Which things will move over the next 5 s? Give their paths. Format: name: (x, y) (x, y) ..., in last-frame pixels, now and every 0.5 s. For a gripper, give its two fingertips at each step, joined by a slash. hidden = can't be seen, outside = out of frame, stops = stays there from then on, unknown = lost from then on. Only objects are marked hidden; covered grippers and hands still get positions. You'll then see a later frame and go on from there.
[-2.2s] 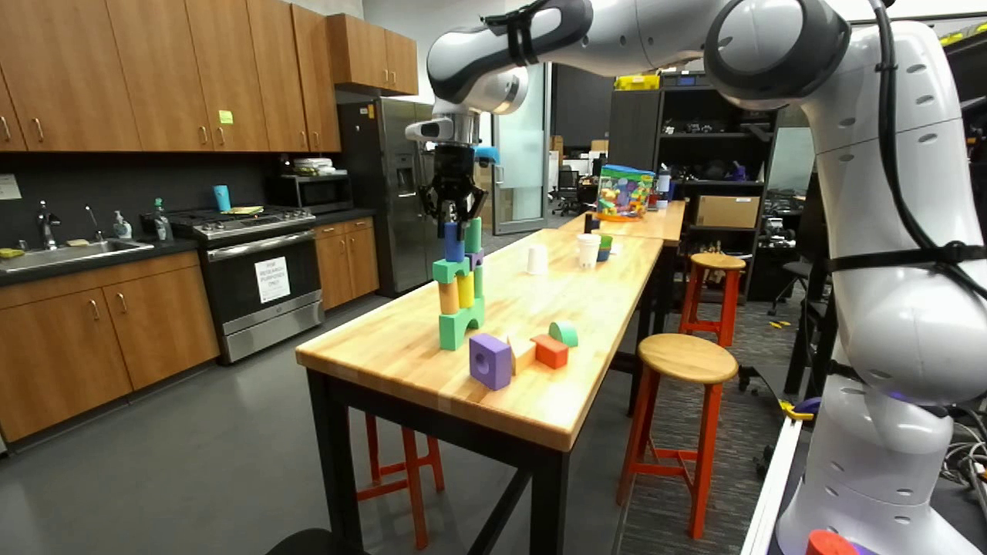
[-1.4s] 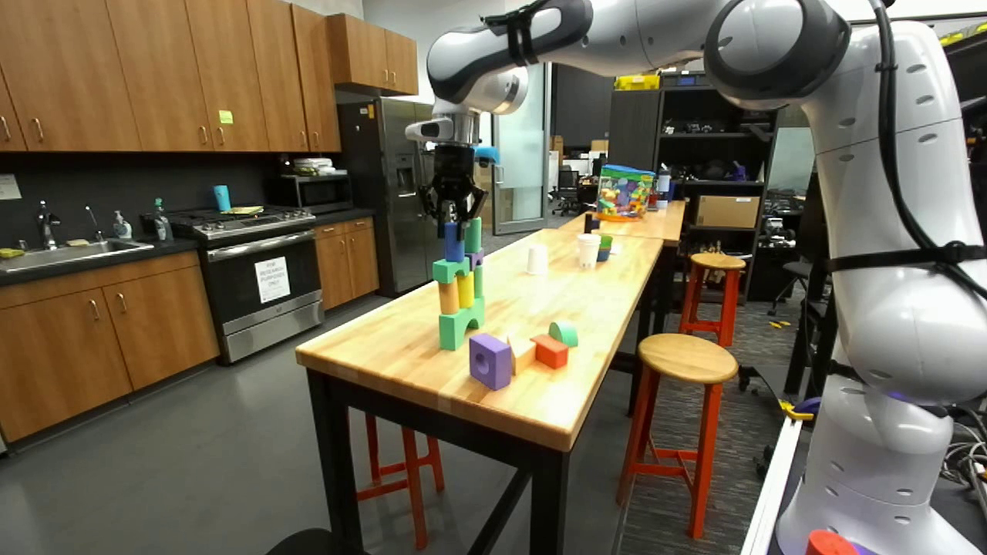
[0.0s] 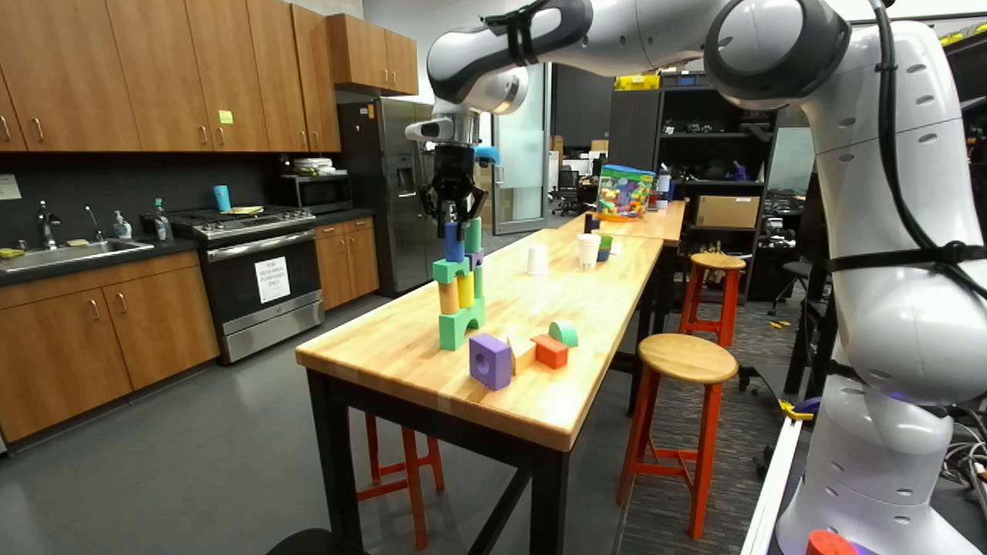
gripper: (443, 239)/(459, 241) (443, 239)/(459, 241) (443, 239)/(459, 241) (443, 239)/(459, 241) (437, 238)/(465, 241) (427, 226)/(468, 231) (424, 186)/(465, 194) (442, 170)/(480, 178) (466, 157)/(492, 170) (466, 156)/(491, 170) (469, 162)/(484, 175)

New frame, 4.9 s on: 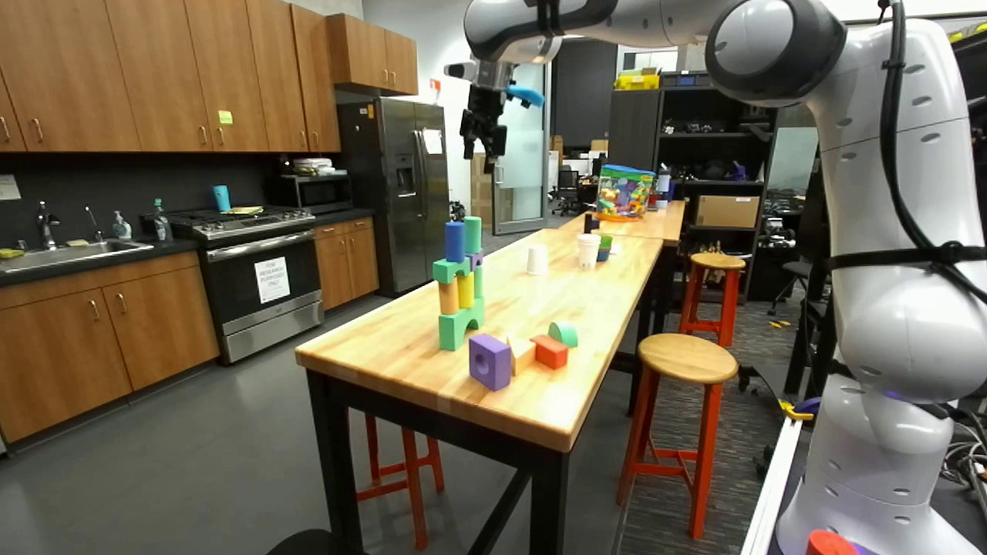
gripper: (469, 160)/(488, 173) (476, 166)/(480, 179) (478, 167)/(479, 180) (481, 173)/(472, 185) (485, 176)/(468, 187) (485, 177)/(467, 187) (482, 165)/(458, 173) (502, 163)/(487, 169) (521, 168)/(519, 175) (522, 172)/(518, 178) (547, 201)/(545, 207)

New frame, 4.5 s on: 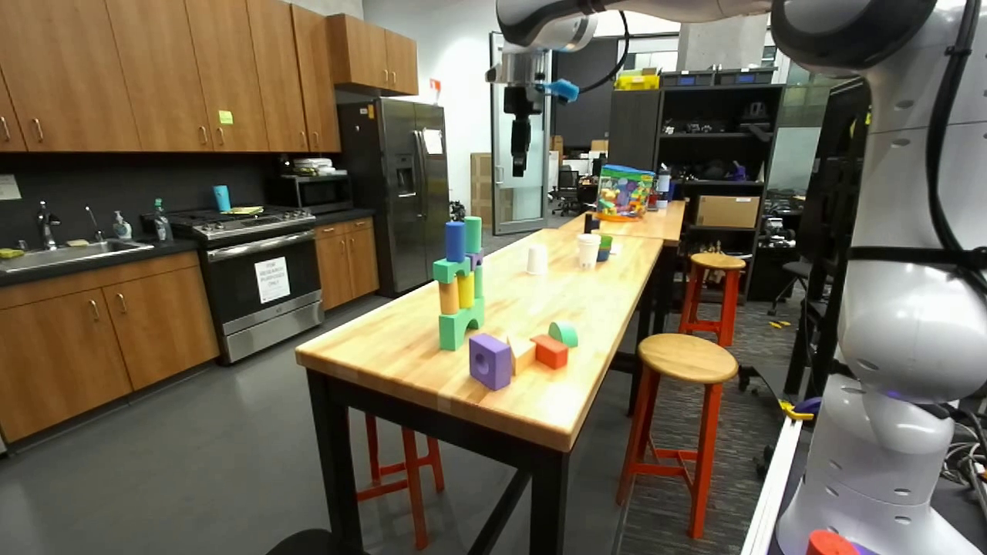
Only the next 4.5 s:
gripper: (521, 171)/(518, 177) (543, 199)/(540, 205) (610, 237)/(618, 244) (608, 234)/(615, 242) (628, 253)/(629, 260) (641, 271)/(639, 283) (643, 272)/(644, 285) (643, 275)/(643, 287) (609, 289)/(592, 303) (604, 294)/(586, 309)

